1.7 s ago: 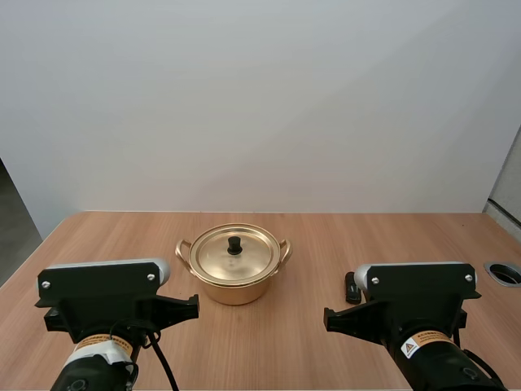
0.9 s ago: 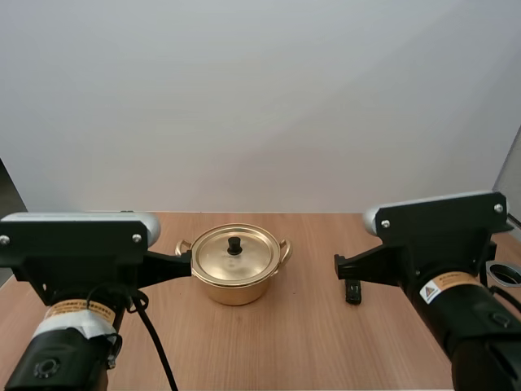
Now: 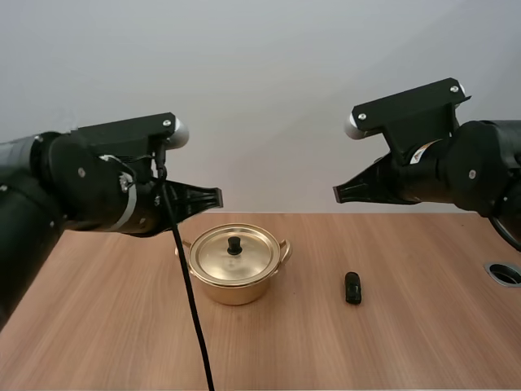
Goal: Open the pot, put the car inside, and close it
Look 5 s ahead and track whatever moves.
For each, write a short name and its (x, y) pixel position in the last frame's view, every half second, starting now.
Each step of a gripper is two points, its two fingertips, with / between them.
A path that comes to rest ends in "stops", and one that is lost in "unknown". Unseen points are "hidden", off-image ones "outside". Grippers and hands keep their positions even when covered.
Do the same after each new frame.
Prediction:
gold pot lid with black knob: (234, 253) (234, 253) (234, 253) (234, 253) (234, 253) (235, 243) (236, 196) (236, 142) (235, 121) (234, 104) (233, 102)
robot's left gripper: (176, 213)/(176, 213) (209, 224)/(243, 226) (224, 229)/(249, 244) (228, 230)/(252, 244) (228, 238)/(249, 250) (234, 240)/(244, 246) (235, 180)/(246, 187) (228, 102)/(242, 110) (223, 84)/(239, 93) stops
robot's right gripper: (380, 177)/(380, 177) (356, 204)/(402, 189) (356, 205)/(401, 191) (356, 209)/(402, 194) (355, 211)/(401, 196) (352, 217)/(398, 204) (339, 248)/(377, 238) (332, 276)/(367, 269) (335, 284)/(370, 278) (335, 294)/(370, 288) (345, 293)/(361, 291)

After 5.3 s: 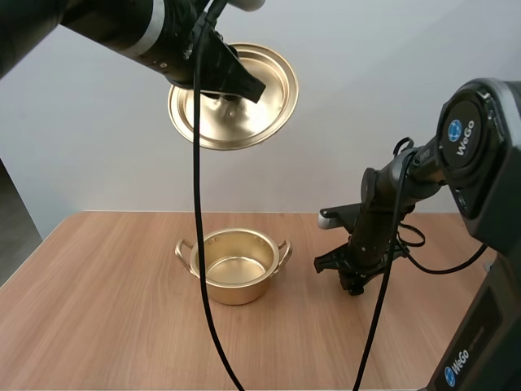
gold pot lid with black knob: (233, 96) (218, 16) (212, 0) (209, 0) (207, 0) (212, 28) (228, 113) (230, 197) (229, 235) (230, 244) (232, 252)
black toy car: (353, 279) (321, 207) (278, 229) (240, 266) (241, 270) (242, 271) (242, 271) (242, 271) (242, 271) hidden hidden
robot's left gripper: (222, 74)/(239, 83) outside outside outside outside outside (222, 90)/(237, 97) (226, 191)/(239, 197) (228, 220)/(239, 226) (230, 232)/(241, 237) (230, 239)/(242, 244)
robot's right gripper: (345, 285)/(361, 282) (321, 205)/(337, 200) (239, 233)/(253, 225) (234, 274)/(246, 265) (229, 274)/(249, 261) (288, 199)/(288, 198) (368, 148)/(368, 148) (365, 142)/(365, 142) (366, 137)/(366, 137) stops

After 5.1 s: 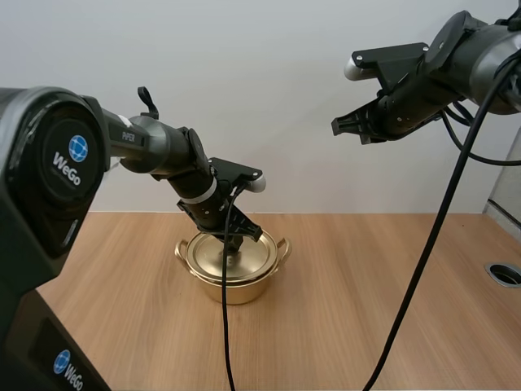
robot's left gripper: (230, 238)/(242, 244) (226, 213)/(247, 223) (229, 115)/(229, 116) (196, 50)/(197, 50) (122, 76)/(122, 76) (140, 166)/(140, 166) (154, 239)/(154, 239) (152, 277)/(152, 277) stops
robot's right gripper: (366, 137)/(366, 137) (366, 136)/(366, 136) (355, 128)/(355, 128) (335, 46)/(335, 46) (376, 89)/(376, 89) (372, 177)/(372, 177) (367, 244)/(367, 244) (359, 288)/(359, 288) (361, 289)/(361, 289) (367, 289)/(367, 289) (375, 289)/(375, 289)

